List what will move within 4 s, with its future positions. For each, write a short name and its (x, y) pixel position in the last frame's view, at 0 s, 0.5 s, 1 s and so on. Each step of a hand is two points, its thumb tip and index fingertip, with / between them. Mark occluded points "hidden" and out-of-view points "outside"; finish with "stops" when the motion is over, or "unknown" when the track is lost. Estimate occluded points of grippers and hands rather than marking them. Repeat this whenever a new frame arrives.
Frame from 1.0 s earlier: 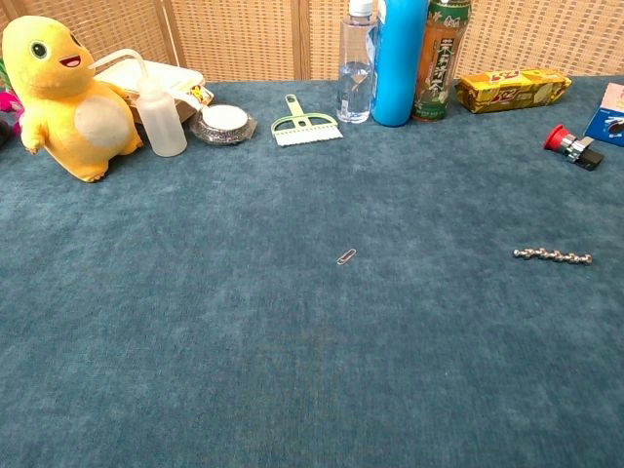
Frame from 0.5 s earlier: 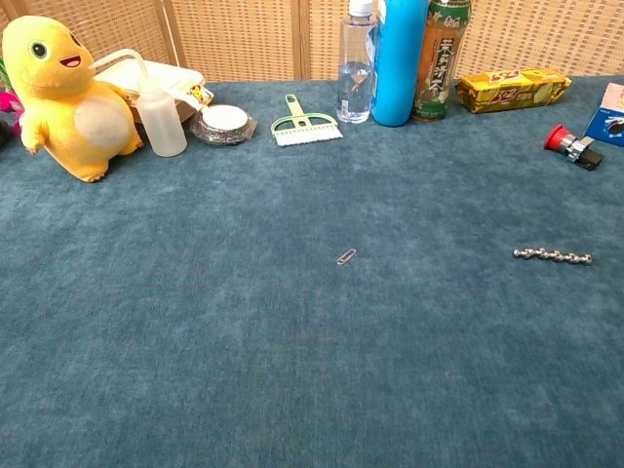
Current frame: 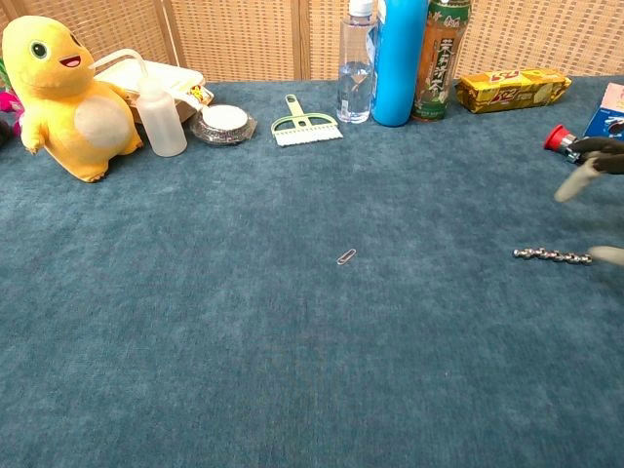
silver metal bead chain: (552, 255) (552, 255) (552, 255) (552, 255) (552, 255) (553, 256) (554, 258) (539, 250) (487, 230)
five-fingered robot hand: (591, 252)/(559, 198) (528, 260)/(509, 226) (526, 264)/(510, 235) (539, 258)/(527, 238) (541, 262)/(529, 243) (541, 264)/(532, 248) (539, 263)/(534, 252) (521, 254)/(516, 242) (468, 234)/(464, 222)

